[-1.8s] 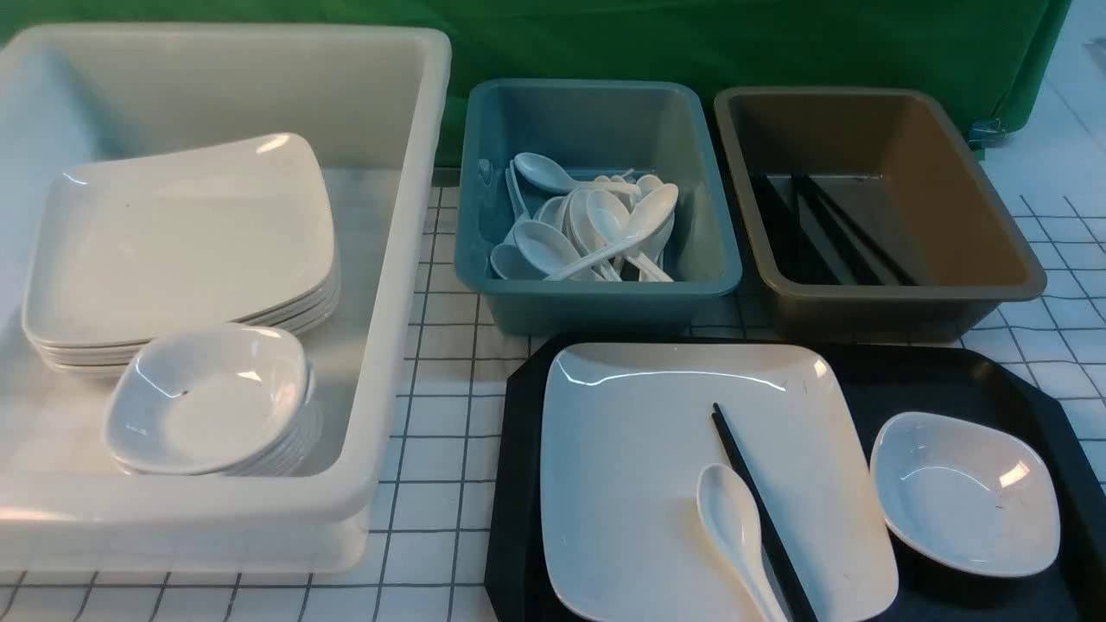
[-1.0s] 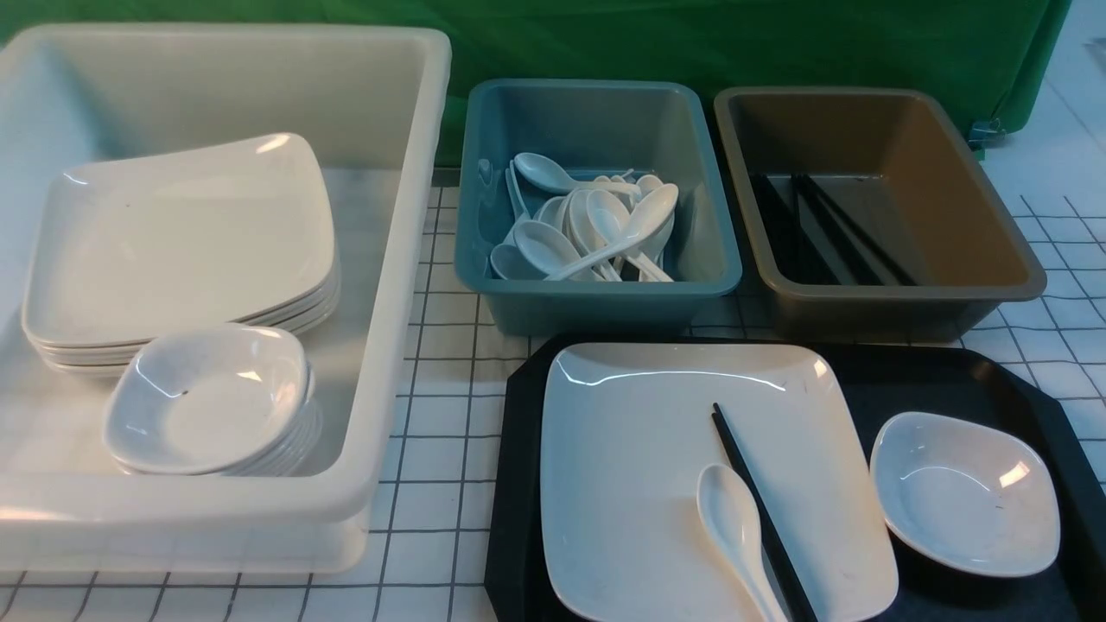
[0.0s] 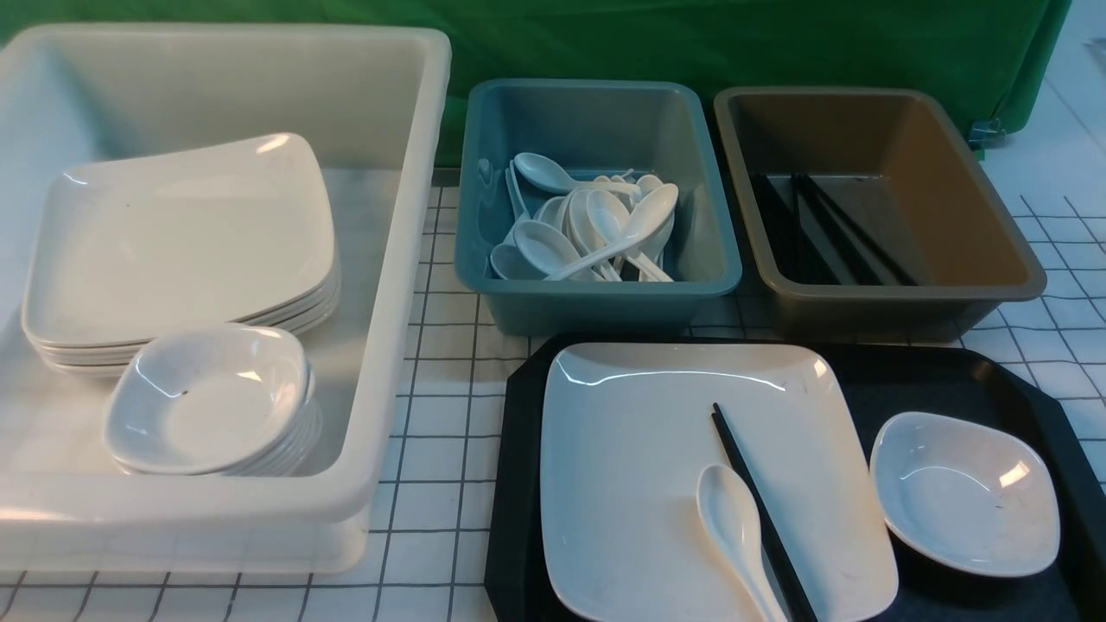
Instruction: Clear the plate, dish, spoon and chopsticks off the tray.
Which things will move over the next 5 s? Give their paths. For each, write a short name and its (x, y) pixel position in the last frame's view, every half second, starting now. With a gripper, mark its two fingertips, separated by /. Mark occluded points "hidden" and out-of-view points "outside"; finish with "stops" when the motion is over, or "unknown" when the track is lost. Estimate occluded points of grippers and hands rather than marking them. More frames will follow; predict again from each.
black chopsticks: (766, 520) (766, 520) (766, 520) (766, 520) (766, 520) (765, 521) (764, 523) (776, 485) (791, 436) (838, 184) (820, 198)
robot's right gripper: outside outside outside outside outside (811, 567)/(845, 552) (787, 583)/(843, 563) (770, 585)/(826, 567) (791, 540)/(812, 531) (821, 172)/(844, 169) (810, 168)/(839, 168)

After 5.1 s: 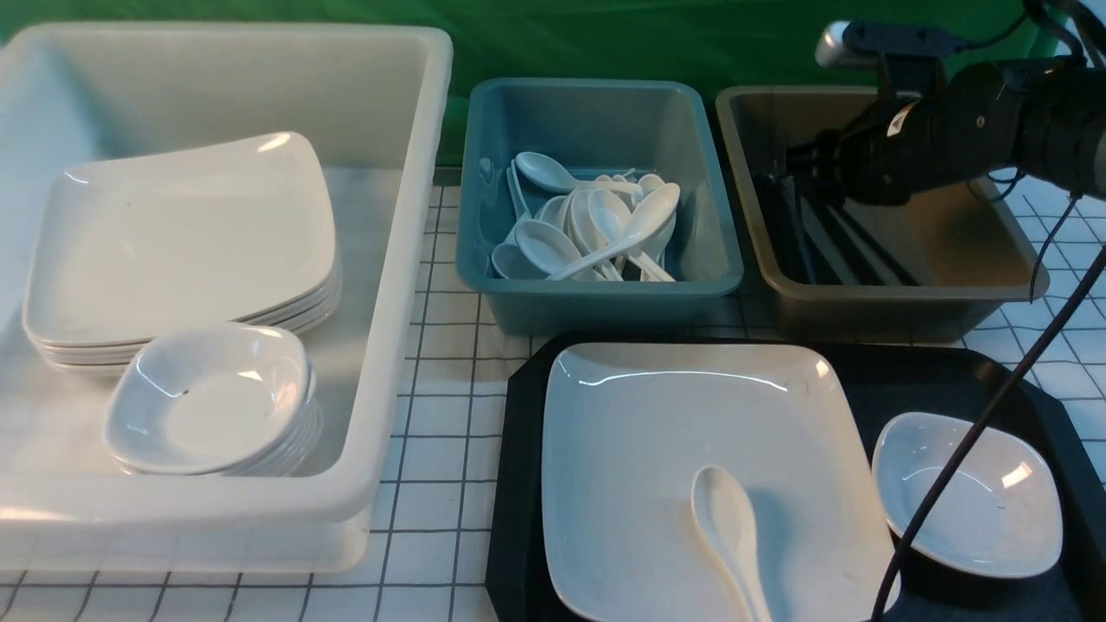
black chopsticks: (812, 221) (833, 233) stops
white soup spoon: (729, 541) (741, 539) (736, 539) (733, 539) (745, 539) (738, 541) (740, 541) (733, 543) (736, 549) (725, 274) (693, 117)
robot's left gripper: outside outside outside outside (583, 393)/(586, 393) (749, 548)/(758, 552) (736, 548)/(802, 568) (711, 557)/(780, 579) (716, 566)/(758, 581) (810, 293)/(830, 302) (650, 44)/(667, 42)
robot's right gripper: (803, 189)/(841, 189) (909, 237)/(912, 236) outside outside outside outside outside outside stops

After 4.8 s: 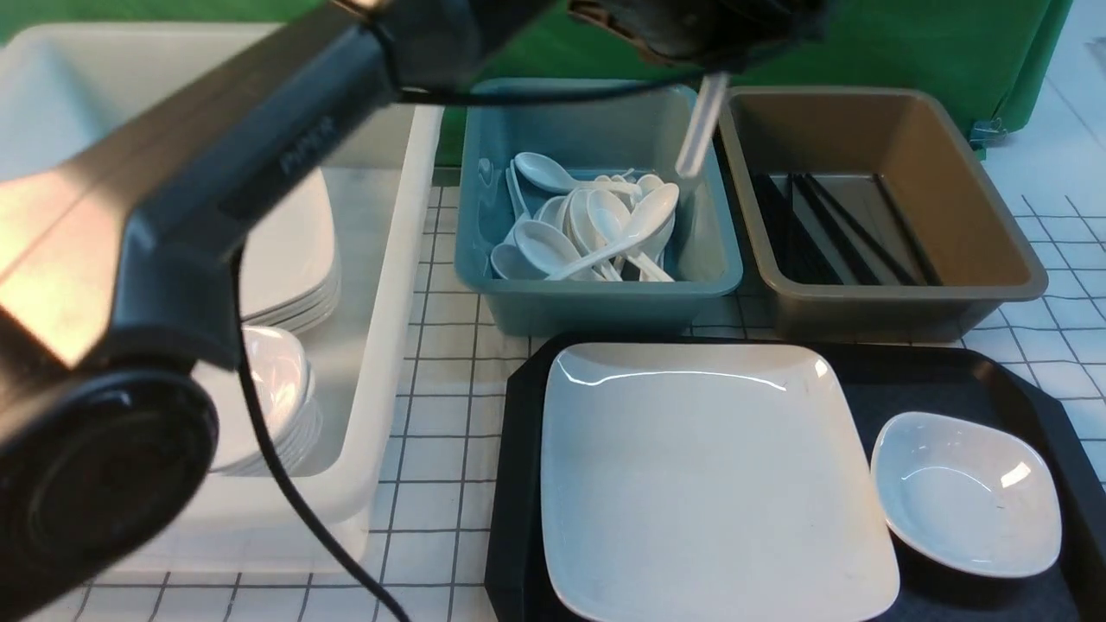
white soup spoon: (709, 97) (662, 158) (616, 220) (610, 228) stops
small white dish: (966, 494) (966, 494) (966, 494) (966, 494) (966, 494) (966, 494) (966, 495) (966, 497) (948, 466) (879, 347) (811, 227)
robot's left gripper: (714, 50)/(732, 51) (596, 93)/(634, 85) (569, 88)/(607, 89) (601, 68)/(602, 68) (547, 187)/(547, 187) (536, 216)/(536, 216) (536, 222)/(536, 222) (536, 221)/(536, 221) (535, 221)/(536, 221) (535, 221)/(535, 221) (436, 174)/(437, 174)
robot's right gripper: outside outside outside outside (1073, 549)/(1080, 550) (1046, 538)/(1097, 555) (1018, 541)/(1067, 561) (1012, 529)/(1049, 547) (1050, 508)/(1070, 514) (1088, 492)/(1103, 495) outside

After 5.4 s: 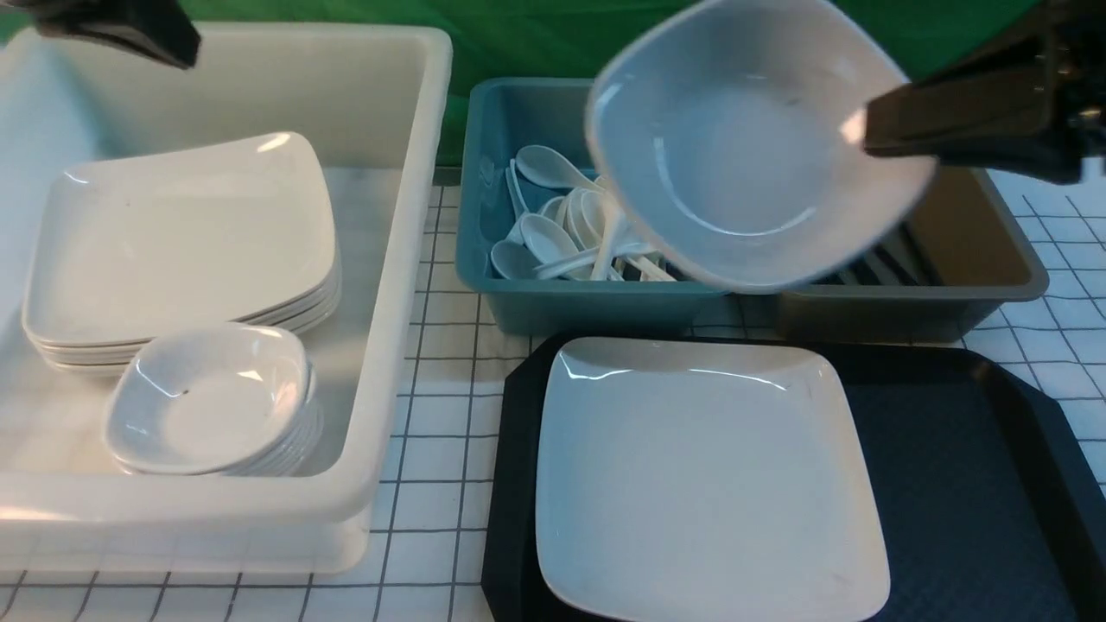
small white dish: (760, 140) (311, 216) (156, 284) (197, 346) (212, 388) (199, 394) stops
white square plate: (707, 480) (707, 480) (707, 480) (707, 480) (707, 480) (707, 480) (707, 480) (707, 480) (707, 480) (728, 489) (750, 498)
robot's left gripper: (175, 43)/(175, 43) outside outside outside outside outside (359, 35)/(364, 34) (364, 78)/(372, 78) (358, 93)/(369, 92) (352, 104)/(366, 103) (326, 108)/(344, 108)
robot's right gripper: (850, 130)/(858, 137) (314, 208)/(328, 210) (252, 287)/(265, 288) (244, 298)/(286, 301) (267, 279)/(313, 261) (657, 190)/(661, 186) (990, 511)/(994, 509) (891, 494)/(902, 496) (840, 487)/(892, 512) (823, 491)/(842, 498) (909, 466)/(918, 468)

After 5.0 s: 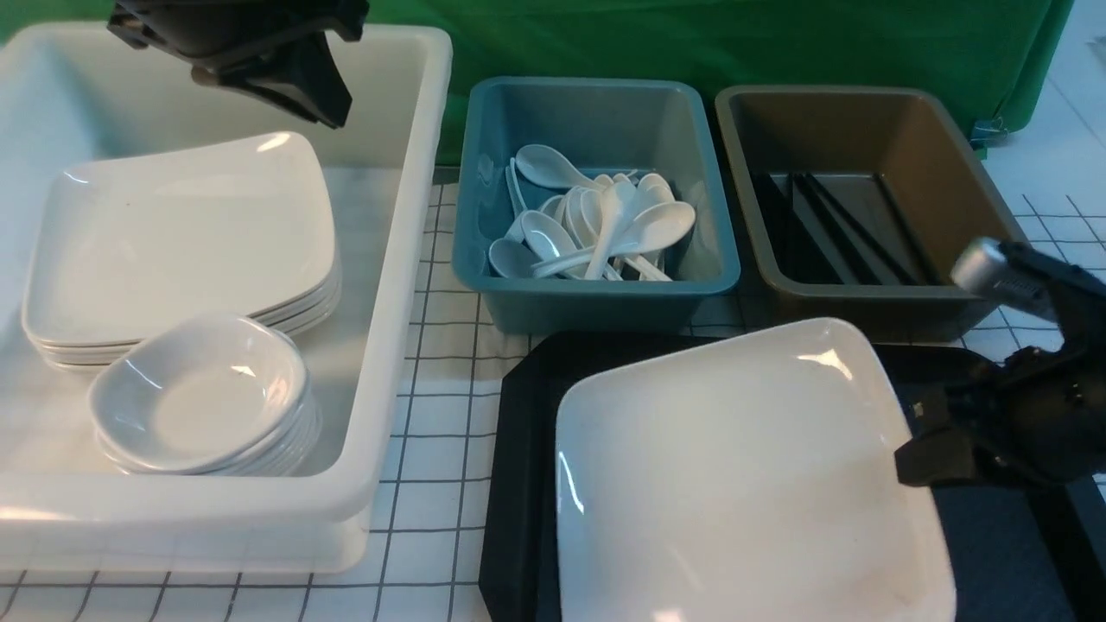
white square plate: (750, 498) (745, 407) (555, 228) (357, 99) (147, 43) (154, 181) (199, 180) (171, 232) stops
robot's left gripper: (326, 108)/(344, 108) (315, 109)/(337, 109) (214, 102)/(240, 109) outside outside outside outside outside outside outside (124, 200)/(124, 200)
robot's right gripper: (909, 466)/(918, 468) (1012, 389)/(1022, 390) (976, 56)/(983, 62) (540, 32)/(548, 37) (347, 8)/(356, 12) (309, 144)/(318, 145) (319, 129)/(338, 134) (297, 150)/(332, 152) (454, 102)/(462, 102) outside (1066, 256)/(1071, 253)

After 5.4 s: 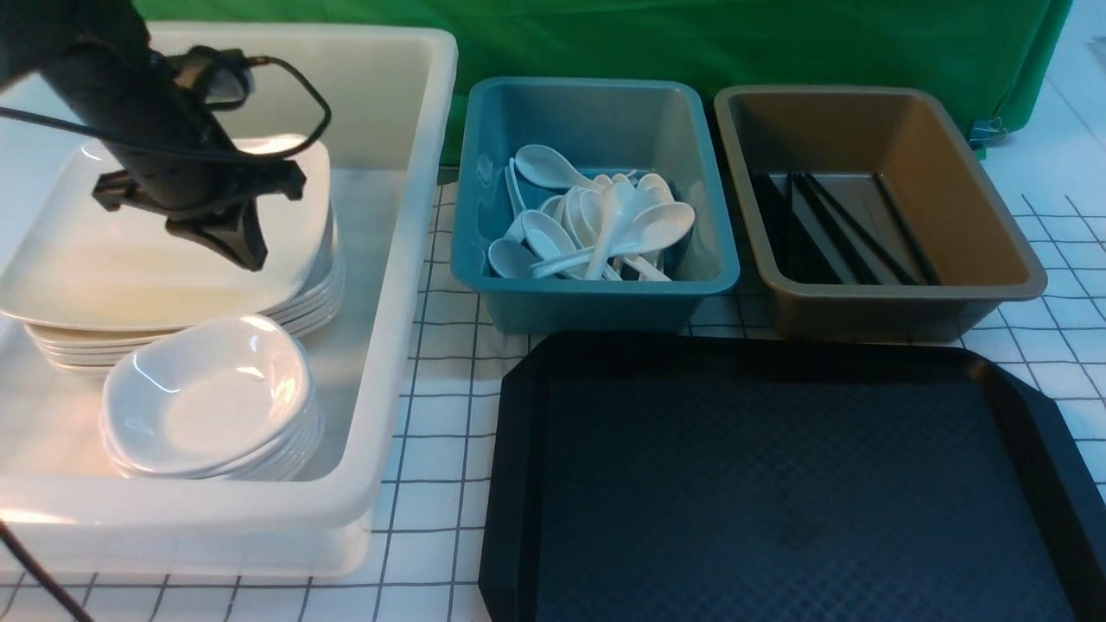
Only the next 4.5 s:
robot's left gripper: (260, 257)/(260, 257) (303, 262)/(303, 262) (327, 205)/(327, 205) outside outside outside outside (370, 49)/(370, 49) (364, 51)/(364, 51) outside
robot's right gripper: outside outside outside outside outside outside (1092, 545)/outside outside/(1081, 620) outside outside

